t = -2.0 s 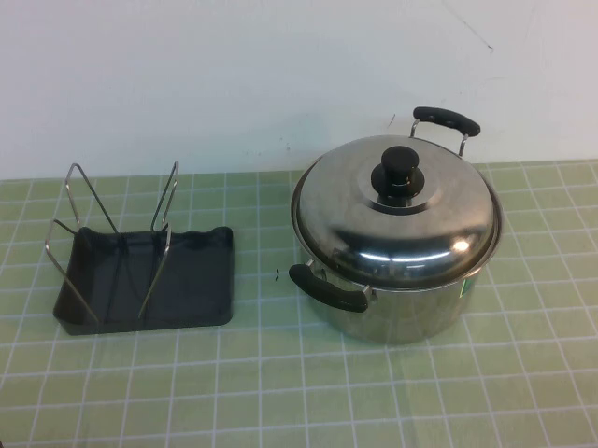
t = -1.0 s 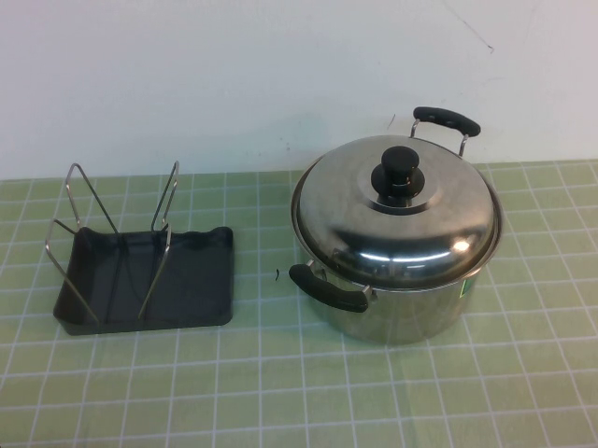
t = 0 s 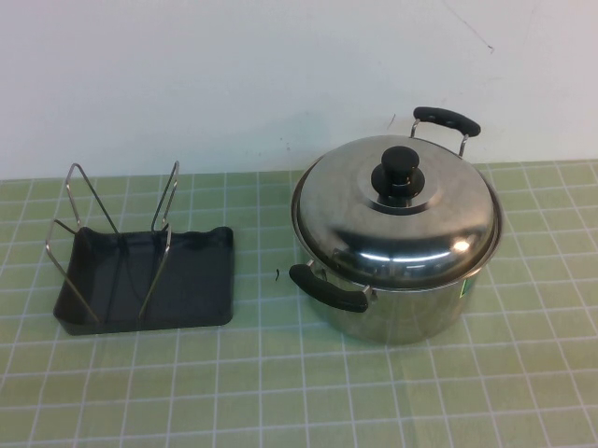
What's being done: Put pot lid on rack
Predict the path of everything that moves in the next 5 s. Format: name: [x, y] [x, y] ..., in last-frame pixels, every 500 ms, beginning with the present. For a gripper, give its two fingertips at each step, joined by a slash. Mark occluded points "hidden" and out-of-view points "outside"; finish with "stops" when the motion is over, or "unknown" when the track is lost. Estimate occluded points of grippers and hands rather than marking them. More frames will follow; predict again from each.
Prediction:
steel pot lid with black knob: [396, 209] [396, 209] [396, 209] [396, 209] [396, 209] [396, 209] [396, 209] [396, 209] [397, 207] [362, 168] [207, 201]
robot's left gripper: outside outside outside outside outside outside outside outside outside [35, 228]/[10, 206] [74, 256]/[42, 225]
robot's right gripper: outside outside outside outside [565, 58]/[565, 58] [410, 124]/[441, 93] [376, 167]/[422, 127] [373, 180]/[412, 148] [374, 169]/[396, 151] [373, 91]/[399, 61] [189, 174]/[212, 109]

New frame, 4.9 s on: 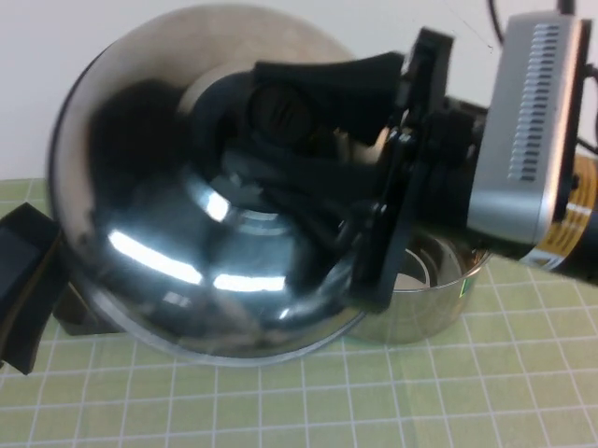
steel pot lid with black knob: [221, 185] [154, 268] [115, 257] [95, 197] [95, 171] [114, 199] [112, 217] stops
robot's left gripper: [69, 253]/[34, 219] [102, 275]/[86, 270] [92, 264]/[83, 262] outside [123, 168]/[137, 163] [148, 187]/[162, 184] [126, 175]/[167, 168] outside/[34, 31] outside outside [12, 264]/[13, 264]
robot's right gripper: [230, 135]/[254, 75] [130, 215]/[155, 150] [105, 209]/[143, 103] [290, 60]/outside outside outside outside outside outside outside outside

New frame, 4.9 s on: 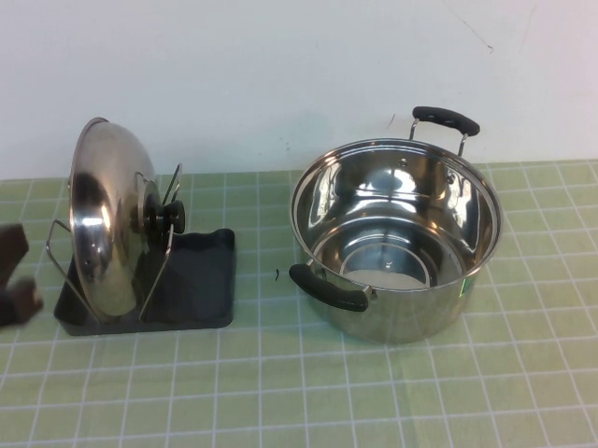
robot's left gripper: [17, 229]/[17, 229] outside [8, 334]/[9, 334] outside outside outside outside stops

